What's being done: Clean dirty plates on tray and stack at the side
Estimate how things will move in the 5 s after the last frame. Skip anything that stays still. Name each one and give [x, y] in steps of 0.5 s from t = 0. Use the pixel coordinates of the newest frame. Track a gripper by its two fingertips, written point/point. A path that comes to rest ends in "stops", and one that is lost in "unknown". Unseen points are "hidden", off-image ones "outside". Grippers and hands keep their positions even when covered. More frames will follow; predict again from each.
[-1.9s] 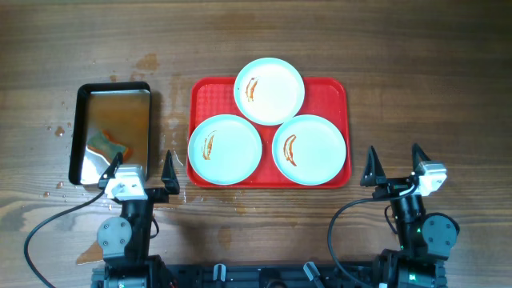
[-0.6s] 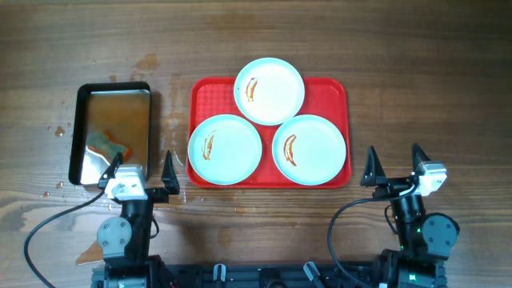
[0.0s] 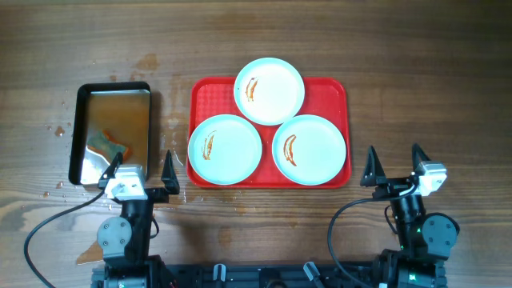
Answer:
robot's left gripper: [122, 153]/[166, 151] [174, 152]/[207, 171] [183, 154]/[212, 189] [130, 143]/[166, 132] [89, 156]/[121, 124] [96, 141]/[116, 120] [108, 163]/[127, 141] [111, 155]/[122, 142] [96, 148]/[116, 125] [94, 148]/[114, 126] [105, 149]/[117, 135]

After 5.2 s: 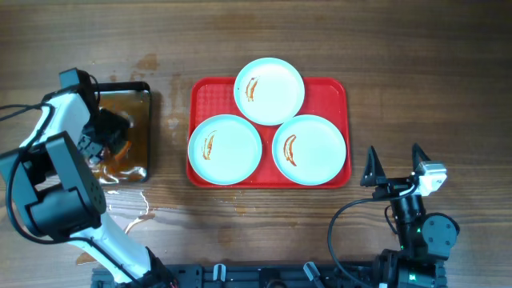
orange and green sponge: [113, 145] [114, 146] [117, 146] [117, 146] hidden hidden [71, 70] [66, 68] [66, 72] [92, 103] [82, 95]
robot's left gripper: [104, 156]/[123, 135] [116, 157]/[128, 143] [107, 159]/[131, 130] [118, 147]/[118, 147] [83, 106]/[83, 106] [98, 111]/[98, 111] [79, 70]/[79, 69] [113, 124]/[113, 124] [63, 73]/[63, 73] [74, 84]/[74, 84] [106, 132]/[106, 132]

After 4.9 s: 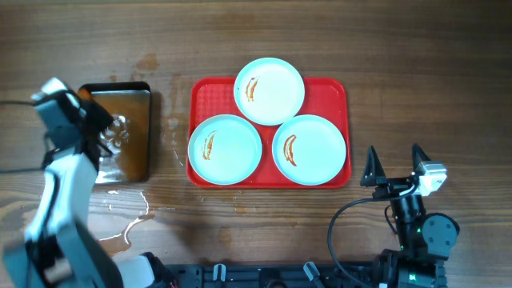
orange and green sponge: [92, 102] [41, 66] hidden [150, 104] [185, 124] [230, 149] stops
robot's left gripper: [96, 115]/[96, 115] [39, 66]/[39, 66] [84, 112]/[84, 112] [127, 91]/[127, 91] [232, 138]/[232, 138] [225, 149]/[239, 144] [188, 116]/[227, 102] [150, 145]/[190, 125] [157, 151]/[197, 130] [165, 153]/[204, 133] [169, 154]/[207, 135]
robot's right gripper: [371, 147]/[413, 145] [371, 147]/[413, 145] [371, 147]/[413, 145] [371, 147]/[413, 145] [371, 147]/[413, 145] [371, 147]/[413, 145] [377, 148]/[403, 137] [355, 135]/[370, 114] [287, 98]/[320, 92] [257, 124]/[274, 121] [258, 133]/[269, 130]

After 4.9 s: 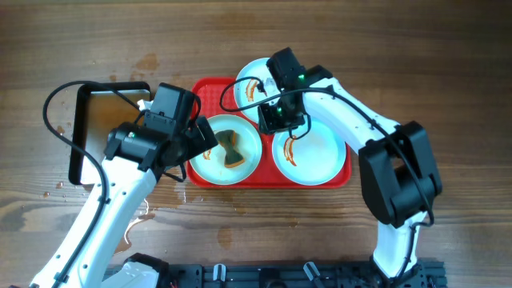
robot's left gripper: [168, 154]/[207, 135] [169, 154]/[207, 135] [169, 154]/[207, 135] [178, 159]/[215, 141] [198, 158]/[232, 141] [205, 162]/[232, 149] [213, 156]/[238, 145] [226, 151]/[246, 144] [236, 147]/[237, 147] [237, 141]/[237, 141] [237, 146]/[237, 146]
robot's right gripper: [260, 131]/[271, 128] [254, 142]/[264, 138] [255, 137]/[261, 135] [258, 136]/[260, 135] stops

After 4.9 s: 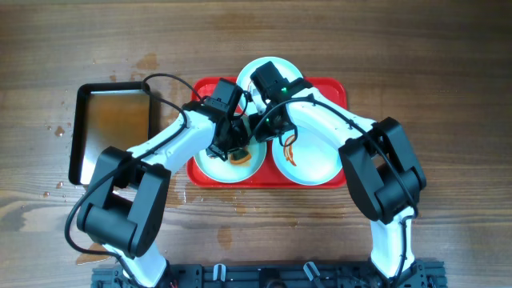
orange and green sponge: [237, 147] [220, 146] [211, 143] [229, 137] [228, 136] [216, 137] [227, 146] [212, 156] hidden [133, 134] [120, 139]
light blue plate: [230, 147] [227, 146] [226, 146] [228, 146] [226, 146] [226, 147] [227, 149] [225, 150] [225, 149] [225, 139] [230, 119]
robot's left gripper: [237, 146]/[237, 146] [214, 145]/[214, 145] [194, 144]/[194, 144] [235, 130]/[235, 130] [216, 133]/[217, 133] [191, 135]/[191, 135] [233, 144]/[233, 144] [204, 157]/[204, 157] [180, 139]/[181, 139] [141, 121]/[141, 121] [113, 134]/[113, 134]
robot's right gripper: [259, 135]/[260, 134] [258, 134]/[258, 134] [258, 135]/[258, 134] [258, 134]/[258, 134] [258, 135]/[258, 135] [257, 135]/[257, 135] [258, 135]/[258, 135] [256, 136]/[256, 136] [257, 136]/[257, 136] [258, 130]/[259, 130] [262, 104]/[262, 104]

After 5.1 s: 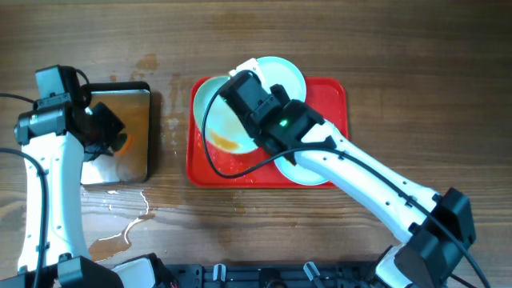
light blue plate: [231, 114] [225, 80] [230, 83] [242, 98] [336, 66] [370, 89] [390, 103] stops
light blue plate: [270, 90] [270, 90] [270, 90] [270, 90] [270, 90] [270, 90] [270, 90] [270, 90] [270, 90] [244, 118] [222, 142]
robot's left gripper: [111, 135]/[111, 135] [109, 136]/[109, 136] [109, 136]/[109, 136] [109, 136]/[109, 136] [109, 137]/[109, 137] [109, 137]/[109, 137] [109, 137]/[109, 137] [109, 137]/[109, 137] [109, 137]/[110, 137] [110, 137]/[110, 137] [131, 131]/[131, 131]
robot's right gripper: [264, 97]/[264, 97] [244, 63]/[244, 62] [244, 70]/[244, 70] [278, 86]/[278, 86] [404, 77]/[404, 77] [431, 100]/[431, 100] [389, 94]/[407, 107] [288, 81]/[323, 83] [287, 98]/[309, 98] [276, 111]/[277, 111] [256, 135]/[256, 135]

